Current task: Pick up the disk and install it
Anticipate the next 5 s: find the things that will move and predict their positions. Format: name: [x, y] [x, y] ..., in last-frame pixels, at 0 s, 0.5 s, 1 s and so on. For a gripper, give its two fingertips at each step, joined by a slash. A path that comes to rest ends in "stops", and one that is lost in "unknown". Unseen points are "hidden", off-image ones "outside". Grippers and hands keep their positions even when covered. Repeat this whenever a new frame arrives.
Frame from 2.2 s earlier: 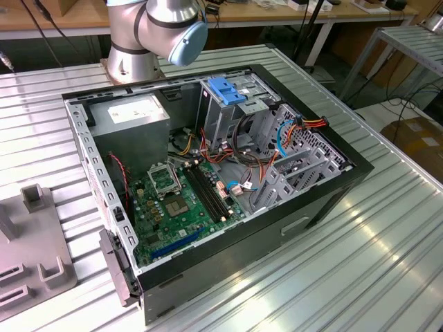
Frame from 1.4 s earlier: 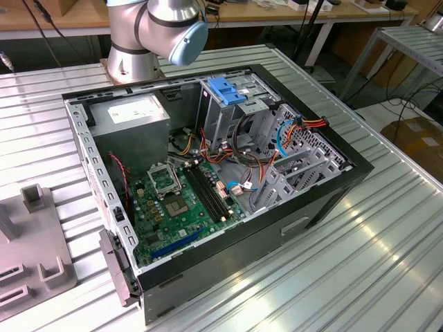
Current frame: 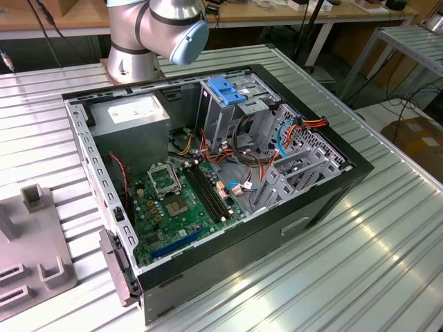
hard disk in blue caddy: hidden hidden hidden hidden hidden hidden hidden [7, 57] [10, 53] [14, 49] [18, 46]

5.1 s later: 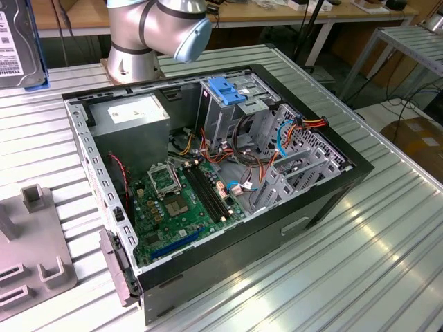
hard disk in blue caddy: [19, 46] [25, 44] [30, 43] [35, 42] [37, 45] [39, 47] [42, 50] [50, 51] [59, 51] [69, 50] [81, 50]
gripper: outside outside outside outside outside outside outside [0, 15]/[5, 30] [24, 18]/[29, 32] [38, 19]/[44, 32] [51, 21]/[57, 34]

